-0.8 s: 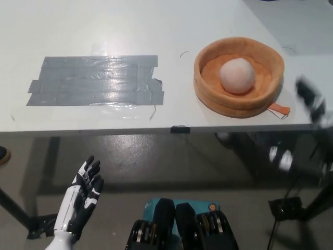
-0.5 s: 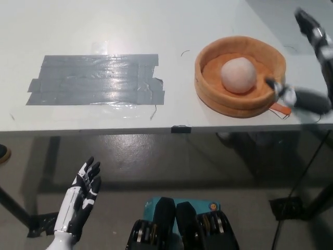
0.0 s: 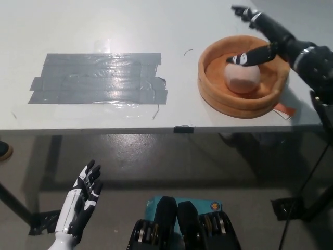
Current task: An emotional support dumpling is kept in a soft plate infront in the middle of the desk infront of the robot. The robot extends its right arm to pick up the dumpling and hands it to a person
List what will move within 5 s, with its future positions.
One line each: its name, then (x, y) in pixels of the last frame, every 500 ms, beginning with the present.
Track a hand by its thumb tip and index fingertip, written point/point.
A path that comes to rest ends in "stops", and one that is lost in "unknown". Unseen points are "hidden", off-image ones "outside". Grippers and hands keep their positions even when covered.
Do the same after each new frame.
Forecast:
pale plush dumpling: (239, 76) (239, 76) (243, 76) (246, 76) (245, 61) (233, 17) hidden hidden (195, 17) hidden hidden
left robot hand: (100, 183)/(93, 160) (100, 175)/(93, 155) (100, 173)/(94, 153) (101, 171)/(95, 150) (102, 165)/(95, 142) (103, 156)/(97, 132) (105, 149)/(99, 124) stops
right robot hand: (227, 60)/(232, 7) (223, 77)/(226, 40) (233, 85)/(234, 52) (242, 91)/(243, 60) (238, 71)/(246, 44) (221, 22)/(241, 0) outside outside (184, 23)/(200, 5) (182, 37)/(197, 5) outside
human hand: outside outside outside outside outside outside outside (162, 13)/(188, 45) (172, 12)/(185, 40) outside outside

